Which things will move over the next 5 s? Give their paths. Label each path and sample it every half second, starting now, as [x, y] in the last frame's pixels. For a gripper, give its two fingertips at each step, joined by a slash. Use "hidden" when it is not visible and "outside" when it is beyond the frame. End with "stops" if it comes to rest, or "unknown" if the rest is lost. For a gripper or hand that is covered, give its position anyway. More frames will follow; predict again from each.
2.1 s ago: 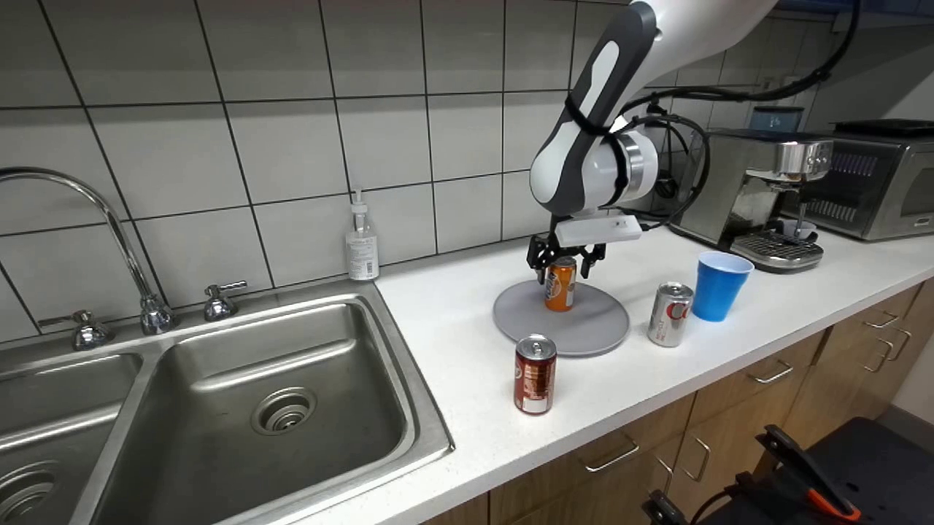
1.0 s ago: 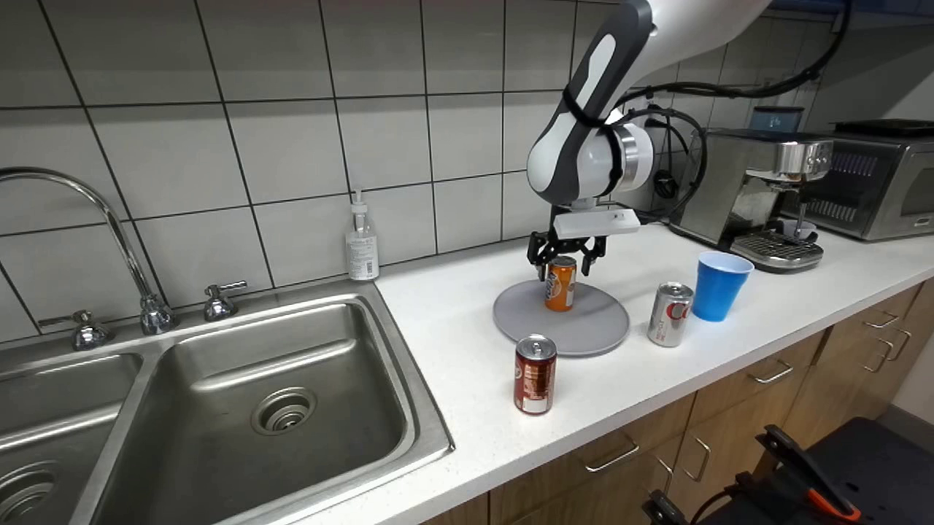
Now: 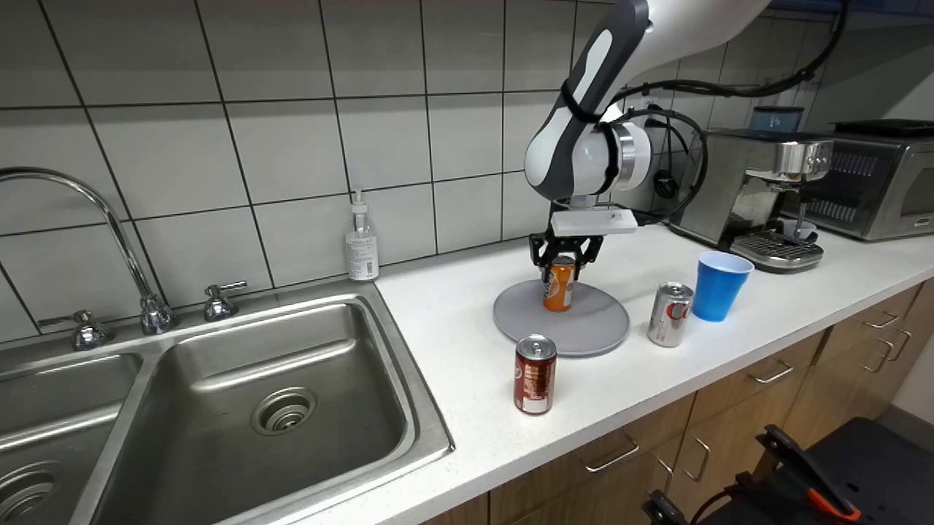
orange soda can: [559, 283] [562, 276] [567, 266] [576, 254] [583, 250] stops
gripper: [572, 278]/[546, 281] [575, 272]/[548, 274] [579, 261]/[553, 262] [589, 249]/[563, 250] [596, 247]/[571, 248] [600, 249]/[575, 250] [600, 251]/[576, 252] [602, 248]/[572, 250] [607, 239]/[571, 240] [619, 230]/[583, 232] [628, 231]/[591, 232]

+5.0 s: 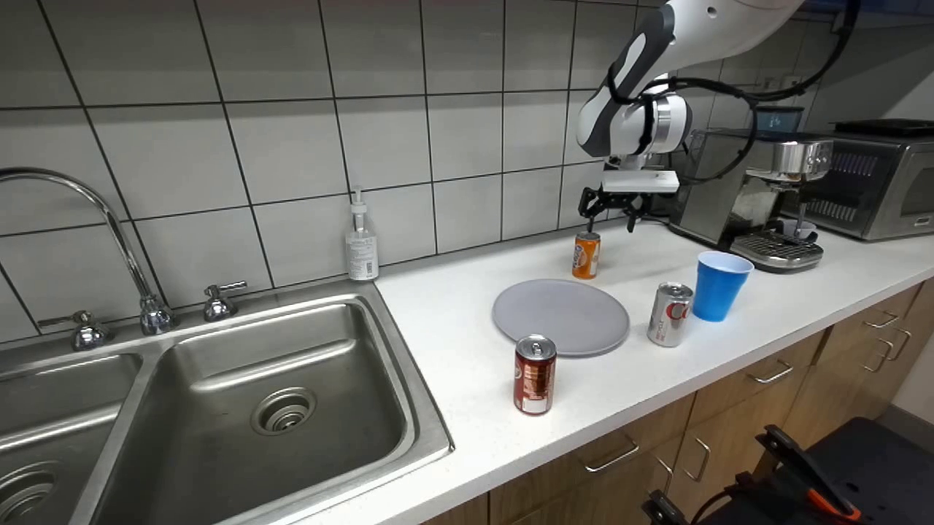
blue plastic cup: [719, 286] [719, 286] [719, 286] [719, 286] [719, 286] [719, 286] [719, 286] [719, 286] [719, 286] [702, 279] [685, 272]
gripper: [628, 231]/[591, 232] [637, 227]/[599, 229] [658, 228]/[618, 230] [682, 232]/[640, 233] [710, 237]/[665, 238] [722, 249]/[675, 251] [719, 257]/[671, 258] [714, 265]/[668, 266] [700, 271]/[681, 271] [690, 266]/[688, 266] [671, 258]/[669, 258]

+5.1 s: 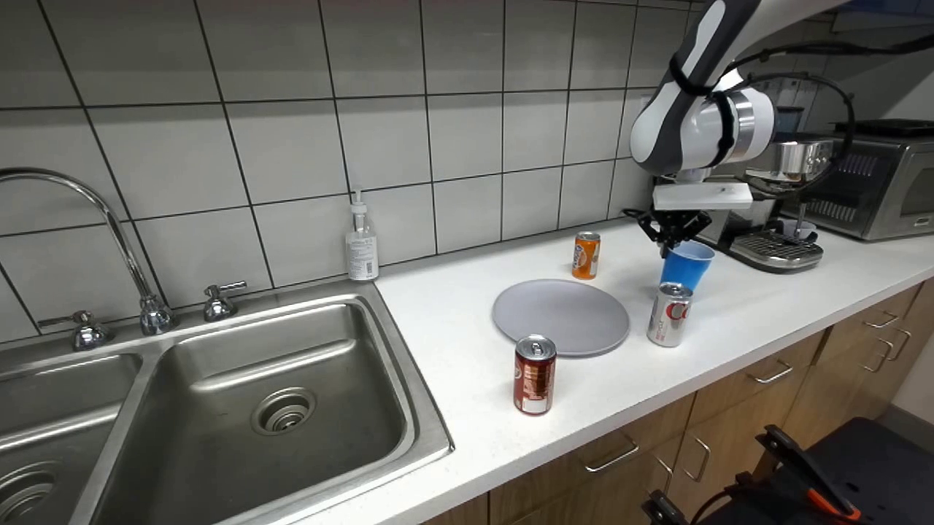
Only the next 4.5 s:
blue plastic cup: [683, 271] [652, 267] [625, 266] [592, 271] [573, 283] stops
gripper: [667, 256]/[665, 256] [637, 251]/[635, 251] [608, 250]/[606, 251] [575, 256]/[573, 256] [554, 270]/[552, 270] [552, 273]/[542, 276] [563, 263]/[530, 271] [572, 246]/[531, 254] [581, 231]/[538, 238] [594, 225]/[550, 233]

